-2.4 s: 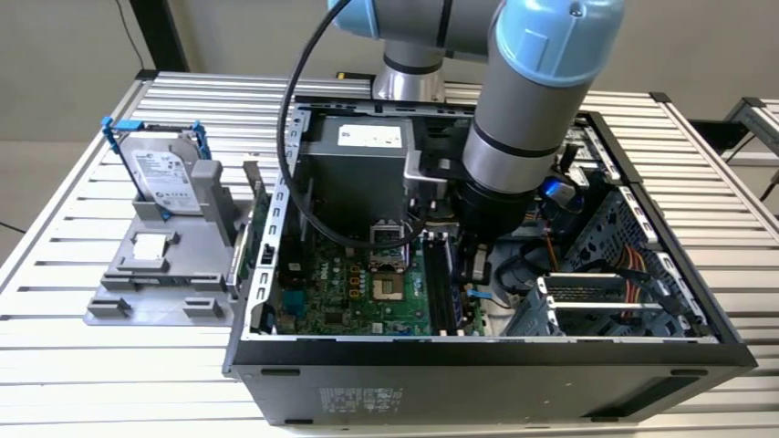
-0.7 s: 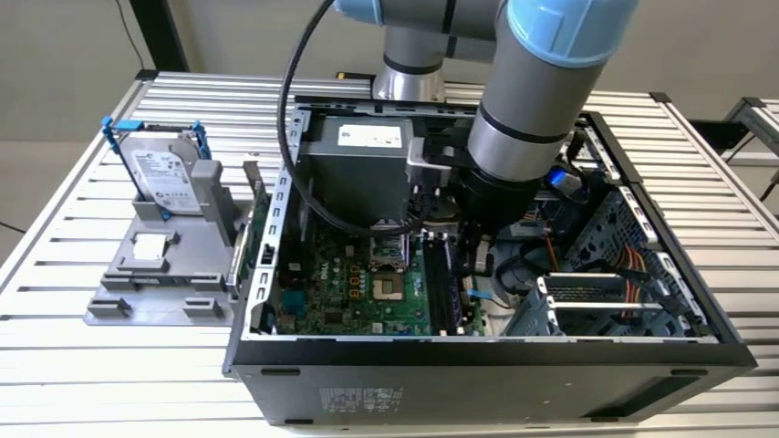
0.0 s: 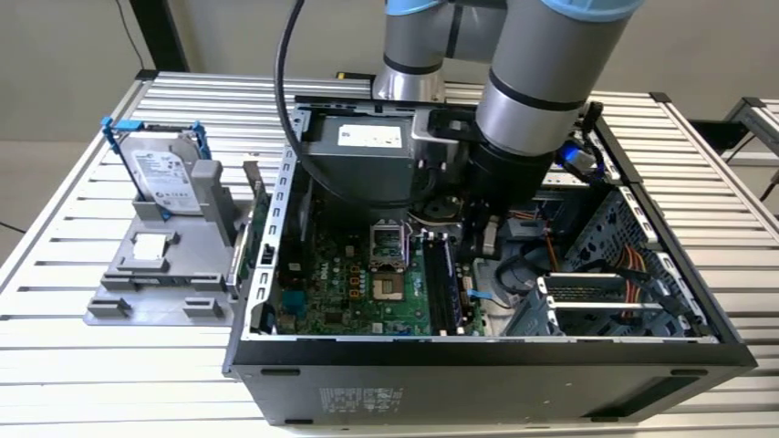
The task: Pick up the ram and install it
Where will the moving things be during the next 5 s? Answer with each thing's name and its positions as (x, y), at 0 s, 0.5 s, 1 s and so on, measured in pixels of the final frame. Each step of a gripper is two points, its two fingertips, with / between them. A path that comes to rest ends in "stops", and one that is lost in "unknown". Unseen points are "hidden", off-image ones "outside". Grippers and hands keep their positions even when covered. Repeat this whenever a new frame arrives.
gripper: (465, 258)/(465, 258) (468, 252)/(468, 252) (467, 256)/(467, 256) (466, 261)/(466, 261) (464, 265)/(464, 265) (463, 270)/(463, 270) (461, 274)/(461, 274) (460, 278)/(460, 278) (458, 282)/(458, 282) (459, 281)/(459, 281) (462, 271)/(462, 271)

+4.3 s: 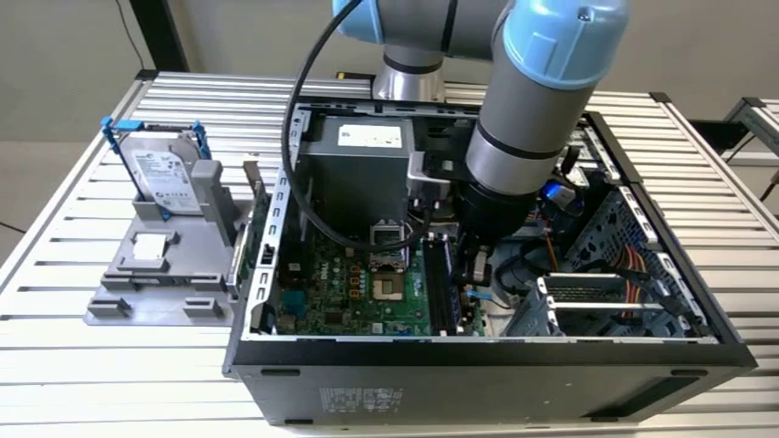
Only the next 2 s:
gripper: (458, 283)/(458, 283) (461, 275)/(461, 275) (465, 265)/(465, 265) (469, 254)/(469, 254) (472, 245)/(472, 245)

